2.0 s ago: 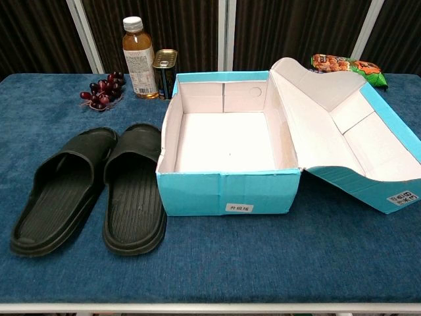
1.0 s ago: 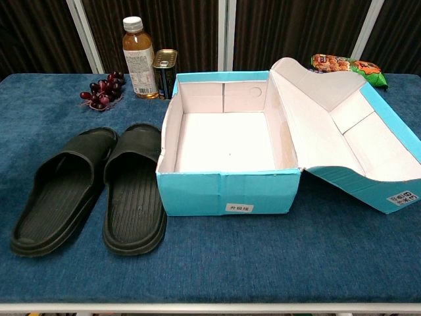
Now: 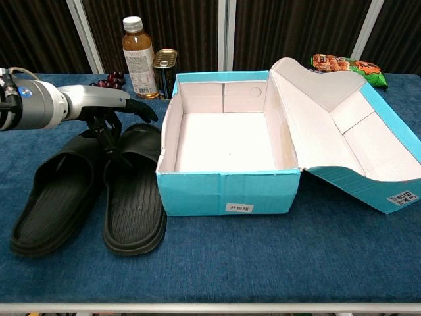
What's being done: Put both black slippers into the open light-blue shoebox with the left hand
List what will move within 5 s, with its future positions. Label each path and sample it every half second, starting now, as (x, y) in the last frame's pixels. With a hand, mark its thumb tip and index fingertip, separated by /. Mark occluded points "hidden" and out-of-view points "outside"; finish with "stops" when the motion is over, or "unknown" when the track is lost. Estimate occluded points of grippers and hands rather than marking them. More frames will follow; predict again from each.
black slipper: (135, 190) (136, 191) (129, 186) (113, 118) (166, 67) (225, 82) (256, 108) (261, 120) (263, 130) (262, 126) (262, 126)
left robot hand: (131, 167)/(157, 120) (140, 175)/(157, 137) (132, 155)/(142, 127) (101, 89)/(115, 63) (148, 46)/(156, 15) (205, 60)/(210, 29) (243, 89)/(245, 54) (246, 108)/(248, 76) (250, 122)/(250, 88) (249, 118)/(247, 67) (245, 111)/(263, 49)

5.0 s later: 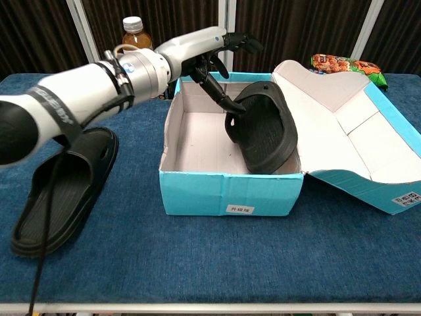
black slipper: (262, 126) (262, 126) (261, 127) (259, 132) (257, 134) stops
black slipper: (64, 192) (64, 192) (64, 192) (64, 192) (64, 192) (64, 192) (64, 192) (59, 191) (109, 81) (196, 68) (214, 101)
left robot hand: (245, 111)/(263, 49) (237, 142)/(276, 124) (259, 162)/(299, 144) (248, 161)/(284, 141) (209, 116)/(240, 89) (101, 120)/(132, 76) (64, 176)/(95, 130) (64, 160)/(86, 128) (90, 53)/(112, 24) (180, 39)/(190, 8) (200, 79)/(217, 36)

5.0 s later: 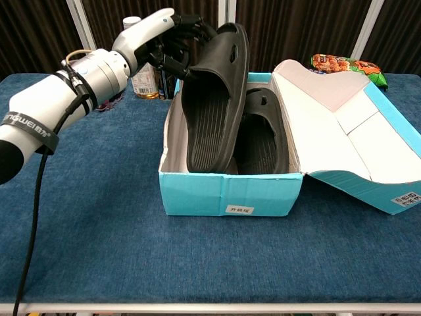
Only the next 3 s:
black slipper: (214, 101) (210, 127) (208, 133) stops
left robot hand: (200, 79)/(217, 36) (196, 103)/(210, 72) (195, 122)/(208, 88) (194, 123)/(214, 78) (192, 118)/(221, 76) (198, 122)/(228, 96) (196, 126)/(226, 101)

